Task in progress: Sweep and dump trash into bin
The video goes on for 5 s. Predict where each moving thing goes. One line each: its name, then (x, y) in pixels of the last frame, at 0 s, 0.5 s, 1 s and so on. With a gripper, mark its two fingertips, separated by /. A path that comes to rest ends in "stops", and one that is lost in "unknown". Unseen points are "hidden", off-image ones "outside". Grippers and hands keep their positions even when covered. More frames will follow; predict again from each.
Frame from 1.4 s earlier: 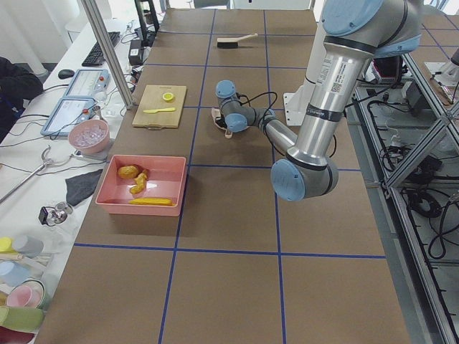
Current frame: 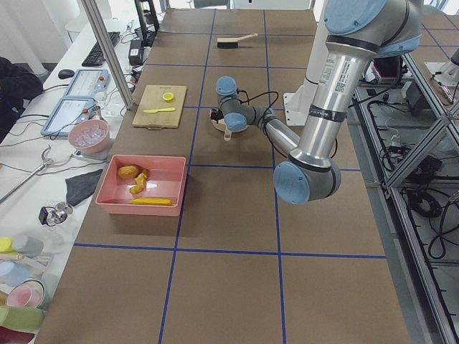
robot's left gripper: (218, 122)/(235, 124) (205, 128)/(223, 130) (178, 133)/(198, 135) (169, 170)/(190, 163) (188, 225)/(204, 206) (196, 247)/(208, 222) (206, 261)/(214, 234) (213, 274)/(218, 246) (206, 266)/(212, 238) (198, 258)/(205, 232) (197, 254)/(203, 228)

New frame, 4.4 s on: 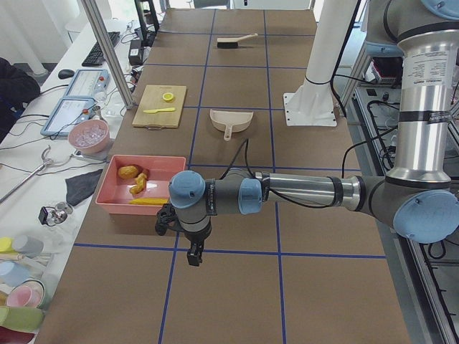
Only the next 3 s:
robot's left gripper: (199, 260)/(206, 234) (197, 256)/(204, 229) (196, 252)/(203, 227) stops

